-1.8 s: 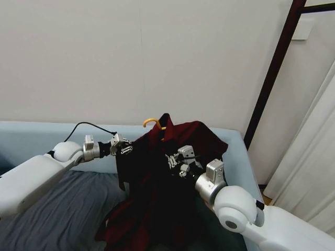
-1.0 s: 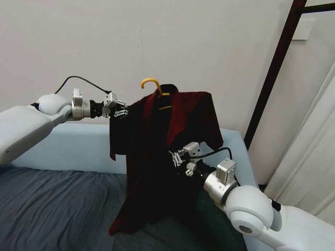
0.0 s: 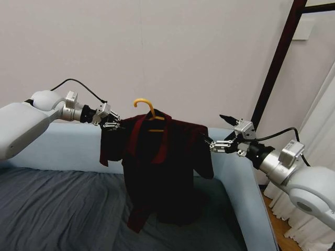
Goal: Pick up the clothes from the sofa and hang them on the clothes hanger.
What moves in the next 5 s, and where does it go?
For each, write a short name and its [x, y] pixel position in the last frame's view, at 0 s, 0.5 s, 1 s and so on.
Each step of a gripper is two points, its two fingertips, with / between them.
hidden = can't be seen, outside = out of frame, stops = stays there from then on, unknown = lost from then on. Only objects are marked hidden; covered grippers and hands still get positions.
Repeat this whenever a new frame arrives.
dark red shirt: [159, 165] [163, 176] [166, 181] [167, 185] [167, 186] [169, 183] [178, 181] [183, 181] [188, 180] [186, 180] [183, 180]
yellow clothes hanger: [156, 122] [162, 138] [164, 143] [164, 148] [164, 150] [167, 145] [176, 139] [183, 137] [189, 136] [184, 136] [180, 136]
robot's left gripper: [132, 124]/[132, 124] [139, 140]/[139, 140] [141, 144]/[141, 145] [140, 147]/[140, 148] [140, 150]/[140, 150] [138, 141]/[135, 151] [124, 125]/[124, 148] [128, 138]/[142, 156] [138, 148]/[156, 160] [150, 148]/[168, 159] [158, 146]/[172, 155]
robot's right gripper: [220, 120]/[201, 133] [200, 130]/[187, 147] [196, 144]/[187, 161] [190, 154]/[187, 160] [188, 159]/[187, 161] [190, 155]/[189, 157] [199, 150]/[198, 151] [211, 146]/[210, 146] [210, 151]/[209, 152] [202, 151]/[201, 152] [201, 152]/[200, 153]

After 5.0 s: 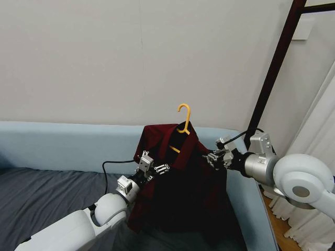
dark red shirt: [183, 180] [184, 180] [183, 180] [180, 176] [180, 177] [181, 178] [183, 179] [189, 174] [201, 165] [226, 153] [259, 139]
yellow clothes hanger: [180, 136] [181, 137] [180, 137] [177, 135] [177, 135] [177, 135] [179, 135] [189, 129] [209, 114] [236, 97] [267, 78]
robot's left gripper: [158, 146]/[172, 155] [162, 149]/[166, 152] [154, 143]/[155, 143] [146, 114]/[146, 114] [155, 116]/[155, 116] [152, 128]/[153, 130] [140, 135]/[151, 144] [117, 134]/[138, 145] [99, 172]/[122, 174] [91, 203]/[117, 200] [94, 215]/[121, 213]
robot's right gripper: [201, 152]/[200, 153] [202, 152]/[200, 152] [200, 152]/[199, 152] [199, 151]/[197, 152] [198, 150]/[197, 151] [199, 150]/[197, 151] [199, 150]/[198, 151] [209, 149]/[207, 149] [226, 140]/[224, 140] [256, 107]/[254, 107] [289, 99]/[287, 99]

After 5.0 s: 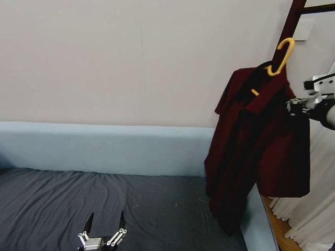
dark red shirt: [259, 139] [291, 131] [298, 142] [318, 152] [306, 118] [291, 93] [286, 94] [282, 94] [279, 91] [278, 90] [277, 92]
yellow clothes hanger: [267, 78] [322, 65] hidden hidden [325, 61] [310, 35] [310, 33] [309, 30] [307, 26] [306, 25] [303, 29]
robot's left gripper: [94, 215]/[121, 213] [95, 213]/[123, 212] [100, 210]/[127, 210] [100, 210]/[127, 210] [100, 210]/[127, 209] [98, 211]/[126, 210] [97, 211]/[125, 209] [97, 209]/[126, 208] [97, 210]/[126, 208] [97, 211]/[125, 209] [97, 213]/[126, 211]
robot's right gripper: [289, 99]/[287, 99] outside outside outside outside [322, 48]/[319, 49] [325, 40]/[322, 41] [313, 47]/[310, 48] [309, 44]/[306, 44] [308, 45]/[306, 46] [314, 43]/[297, 44]

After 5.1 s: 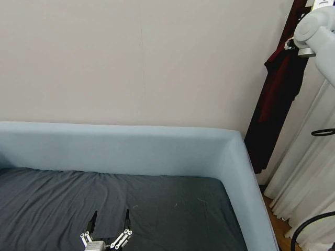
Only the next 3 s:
robot's left gripper: [97, 213]/[126, 211] [97, 214]/[125, 212] [100, 218]/[127, 216] [98, 219]/[126, 217] [99, 218]/[126, 218] [101, 219]/[126, 221] [96, 219]/[123, 220]
robot's right gripper: [313, 42]/[292, 44] [316, 47]/[284, 52] [290, 84]/[262, 90] [265, 132]/[242, 134] [277, 190]/[250, 192] [279, 217]/[251, 218] [272, 219]/[243, 222]

